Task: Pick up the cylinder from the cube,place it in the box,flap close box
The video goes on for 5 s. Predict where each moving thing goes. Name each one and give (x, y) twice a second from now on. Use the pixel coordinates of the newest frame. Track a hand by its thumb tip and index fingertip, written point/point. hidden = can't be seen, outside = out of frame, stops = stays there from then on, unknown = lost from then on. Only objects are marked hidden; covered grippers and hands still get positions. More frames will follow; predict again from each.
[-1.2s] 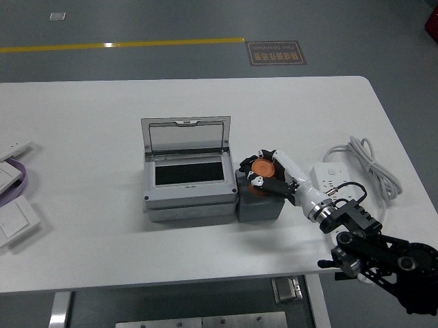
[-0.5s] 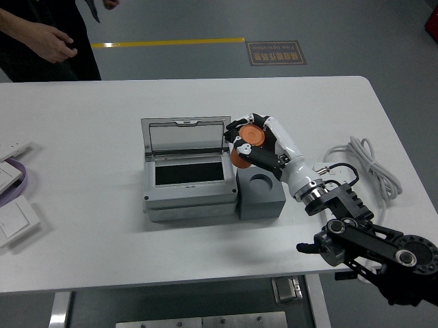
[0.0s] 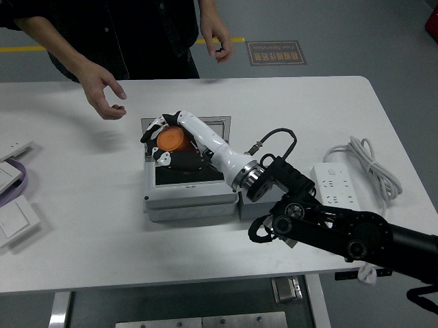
orange cylinder: (177, 142) (186, 175) (195, 170) (198, 171) (203, 174) (202, 174) (199, 172) stops
transparent hinged box lid: (186, 135) (186, 135) (186, 136) (187, 136) (187, 136) (186, 137) (186, 137) (186, 137) (187, 141) (188, 146) (188, 146)
black and white robot hand: (153, 149)/(142, 141) (159, 180)/(154, 176) (175, 178)/(170, 169) (177, 181)/(168, 163) (165, 181)/(163, 153) (151, 152)/(154, 123) (164, 122)/(171, 96) (178, 127)/(185, 102) (180, 135)/(187, 109) (179, 139)/(185, 112) (177, 133)/(182, 107)
human hand on the left: (125, 98)/(125, 112) (155, 115)/(141, 148) (163, 119)/(143, 155) (164, 118)/(143, 155) (164, 118)/(143, 156) (163, 118)/(144, 156) (163, 119)/(143, 156) (162, 120)/(144, 156) (164, 124)/(144, 156) stops
human hand on the right: (212, 55)/(219, 62) (208, 114)/(233, 139) (210, 118)/(232, 150) (212, 117)/(232, 150) (212, 117)/(232, 151) (213, 117)/(233, 149) (214, 117)/(232, 151) (214, 118)/(232, 152) (217, 118)/(234, 150) stops

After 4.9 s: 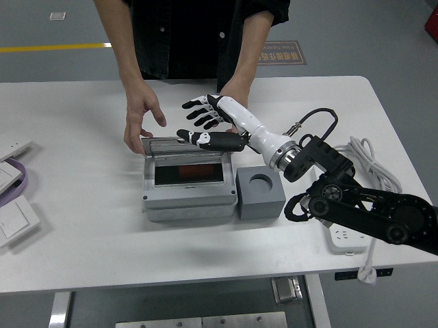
transparent hinged box lid: (188, 146) (188, 146) (189, 166) stops
black and white robot hand: (177, 133)/(183, 106) (175, 134)/(181, 113) (178, 165)/(182, 141) (206, 138)/(210, 120) (289, 75)/(292, 58) (366, 32)/(370, 23) (382, 20)/(385, 11) (377, 23)/(380, 14) (365, 33)/(366, 27) (365, 36)/(364, 31) (365, 38)/(364, 33)
human hand on the left: (164, 125)/(145, 155) (164, 125)/(145, 155) (164, 131)/(144, 162) (133, 89)/(121, 112) (105, 59)/(102, 69) outside outside outside outside outside outside
human hand on the right: (217, 118)/(234, 146) (214, 120)/(232, 152) (216, 131)/(243, 154) (222, 110)/(235, 128) outside outside outside outside outside outside outside

